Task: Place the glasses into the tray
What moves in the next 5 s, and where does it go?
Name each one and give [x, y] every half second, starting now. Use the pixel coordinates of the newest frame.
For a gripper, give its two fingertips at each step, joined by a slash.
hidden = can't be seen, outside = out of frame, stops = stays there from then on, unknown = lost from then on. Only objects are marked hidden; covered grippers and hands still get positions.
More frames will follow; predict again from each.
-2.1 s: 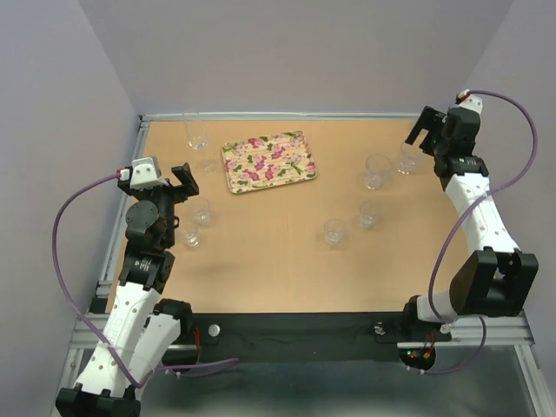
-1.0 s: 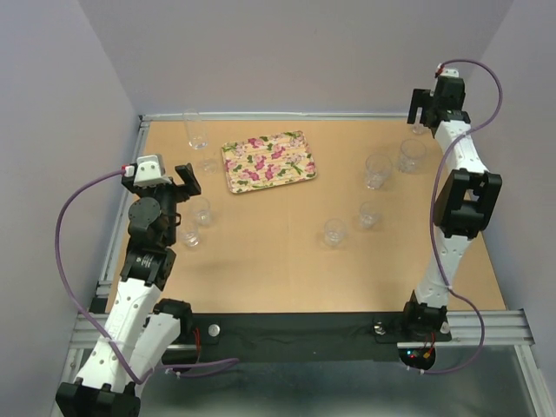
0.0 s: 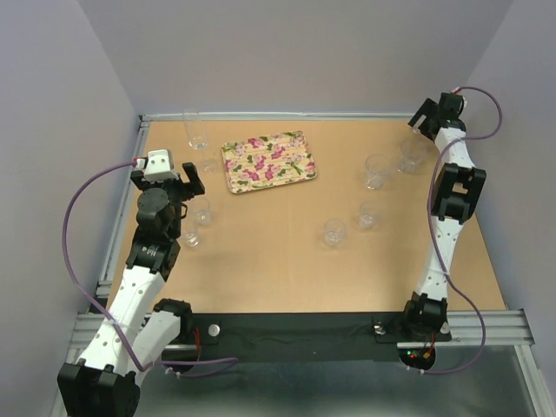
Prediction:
small clear tumbler: [419, 126] [419, 126] [419, 126] [418, 124] [417, 119] [409, 119] [385, 132] [371, 134] [372, 129] hidden hidden
robot's right gripper: [416, 125]/[436, 138] [417, 118]/[435, 132] [421, 123]/[431, 133] [421, 124]/[430, 132] [418, 112]/[428, 119] [410, 112]/[419, 119] [391, 127]/[395, 130] [376, 123]/[383, 125] [355, 112]/[378, 108] [363, 118]/[385, 112] [368, 126]/[385, 121]

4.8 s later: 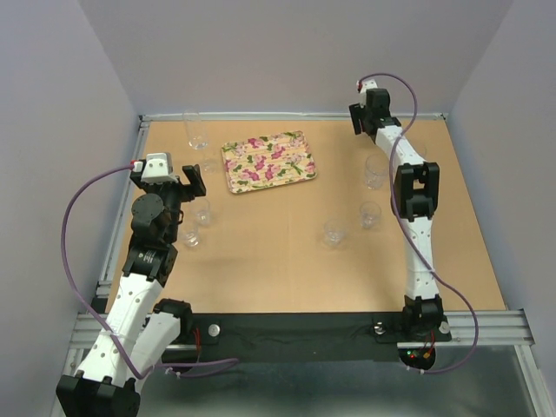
small clear tumbler: hidden hidden hidden [363, 129] [341, 131] [311, 133] [300, 142] [303, 160] [303, 162] stops
robot's right gripper: [364, 126]/[384, 120] [372, 126]/[384, 122] [380, 124]/[382, 123] [376, 128]/[378, 127] [365, 123]/[366, 122] [316, 134]/[318, 133] [309, 142]/[311, 141] [309, 159]/[310, 158] [310, 161]/[311, 160] [311, 161]/[313, 160] [313, 164]/[315, 163]

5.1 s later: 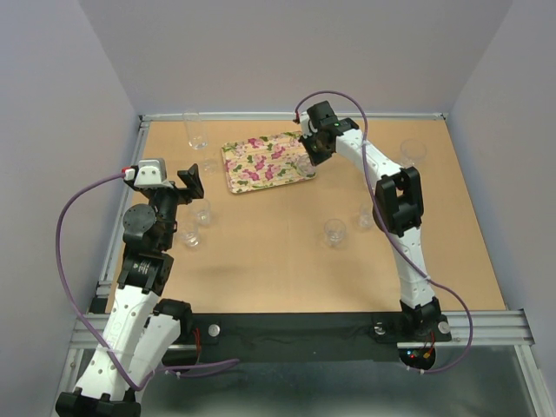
robot's left gripper: [161, 165]/[194, 163] [161, 165]/[194, 163] [161, 165]/[195, 164] [168, 164]/[201, 165] [189, 165]/[219, 169] [250, 155]/[274, 165] [289, 155]/[310, 169] [299, 159]/[319, 173] [296, 156]/[317, 170] [297, 156]/[317, 168] [296, 154]/[313, 163]
robot's right gripper: [313, 164]/[315, 163] [312, 163]/[316, 161] [305, 153]/[318, 145] [306, 160]/[326, 143] [328, 183]/[345, 162] [335, 194]/[347, 170] [347, 189]/[360, 166] stops

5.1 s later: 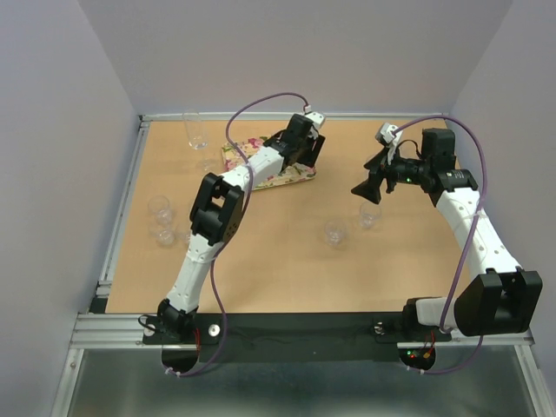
small clear tumbler: [303, 159] [290, 138] stops
robot's left gripper: [295, 150]/[312, 158] [279, 132]/[297, 137] [278, 132]/[297, 137] [276, 132]/[299, 137] [269, 110]/[295, 117] [242, 130]/[271, 139] [201, 146]/[233, 151] [178, 154]/[208, 148] [177, 140]/[206, 132] [179, 122]/[206, 117] [179, 121]/[204, 118]

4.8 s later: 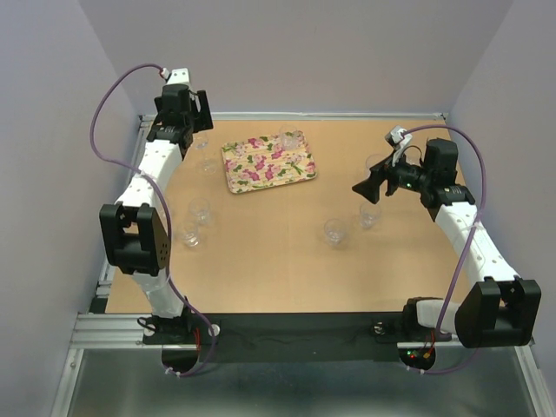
tall clear champagne flute: [199, 141] [199, 141] [200, 141] [202, 137] [206, 129] [221, 116] [230, 124] stops
robot's left gripper: [178, 121]/[205, 118] [182, 121]/[202, 118] [184, 121]/[201, 119] [188, 120]/[206, 118] [189, 108]/[207, 107] [205, 94]/[223, 94] [216, 105]/[233, 104] [219, 105]/[236, 105] [215, 104]/[239, 103] [214, 104]/[241, 103] [204, 101]/[234, 101]

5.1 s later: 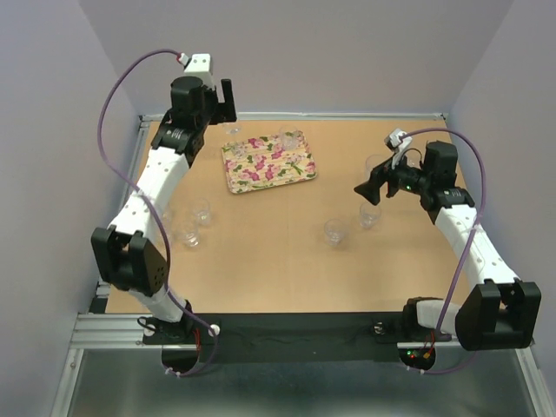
robot's left gripper: [200, 104]/[231, 104] [179, 155]/[212, 155] [176, 169]/[209, 169] [174, 168]/[207, 168] [171, 168]/[205, 168] [171, 168]/[205, 167] [173, 168]/[206, 167] stops
robot's right gripper: [355, 187]/[373, 169] [349, 205]/[361, 182] [339, 224]/[343, 196] [338, 232]/[338, 204] [339, 232]/[339, 204] [341, 233]/[341, 205] [342, 233]/[343, 205] [341, 224]/[342, 197] [336, 223]/[337, 204] [334, 225]/[335, 213] [334, 224]/[334, 223]

